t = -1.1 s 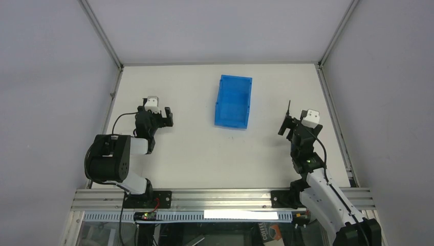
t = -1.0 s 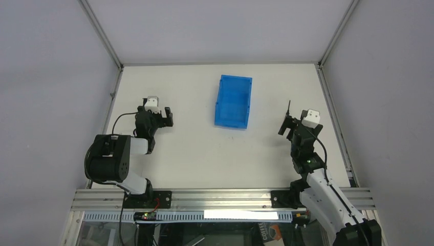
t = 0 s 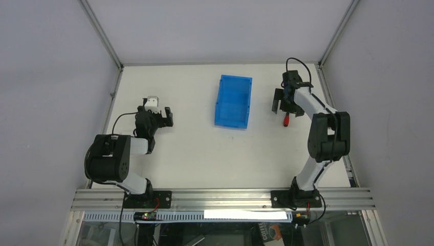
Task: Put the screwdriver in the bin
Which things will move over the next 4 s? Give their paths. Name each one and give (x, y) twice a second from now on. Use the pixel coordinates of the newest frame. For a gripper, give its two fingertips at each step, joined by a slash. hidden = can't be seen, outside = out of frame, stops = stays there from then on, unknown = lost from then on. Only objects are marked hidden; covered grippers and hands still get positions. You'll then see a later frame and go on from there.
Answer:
red-handled screwdriver: (288, 113) (289, 108) (291, 99) (275, 87) (238, 88) (231, 101) (234, 107) stops
right gripper: (275, 113)/(297, 116) (280, 114)/(295, 116) (287, 106)/(294, 107) (271, 95)/(277, 95) (236, 96)/(243, 96) (230, 109)/(236, 108) (229, 112)/(240, 111) (233, 103)/(257, 102) (260, 88)/(288, 88)

